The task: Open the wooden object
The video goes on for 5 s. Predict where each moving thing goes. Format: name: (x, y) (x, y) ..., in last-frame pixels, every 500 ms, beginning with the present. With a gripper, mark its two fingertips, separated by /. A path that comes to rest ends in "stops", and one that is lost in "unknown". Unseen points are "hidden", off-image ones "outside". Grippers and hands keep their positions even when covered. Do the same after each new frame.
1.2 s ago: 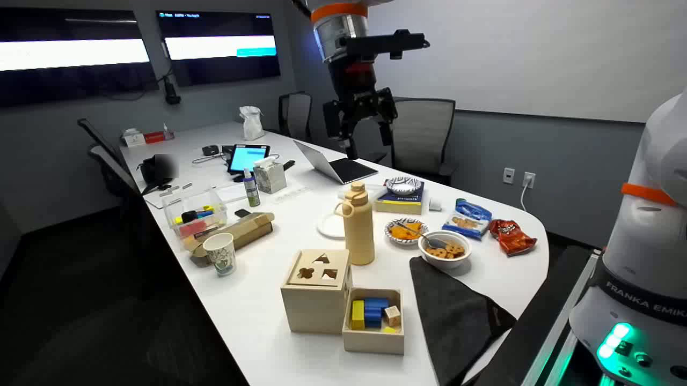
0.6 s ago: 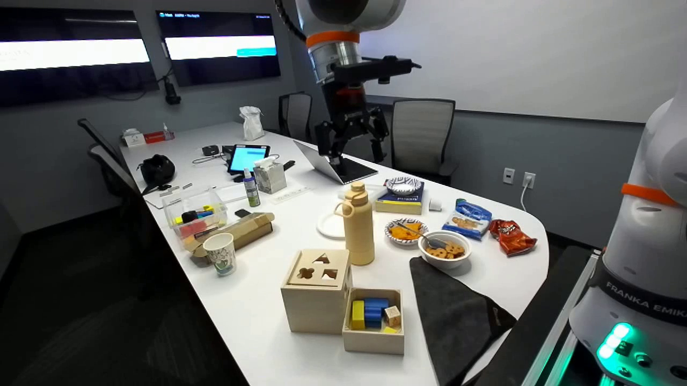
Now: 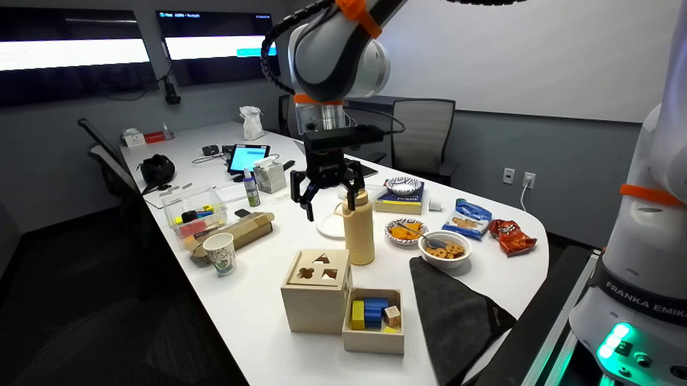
gripper: (351, 209)/(314, 219) (350, 241)/(312, 250) (344, 250)/(307, 259) (345, 256)/(310, 268) (343, 261)/(309, 273) (342, 261)/(309, 274) (342, 263)/(310, 276) (342, 262)/(311, 274) (343, 260)/(312, 272) (344, 257)/(314, 268) (345, 255)/(315, 265)

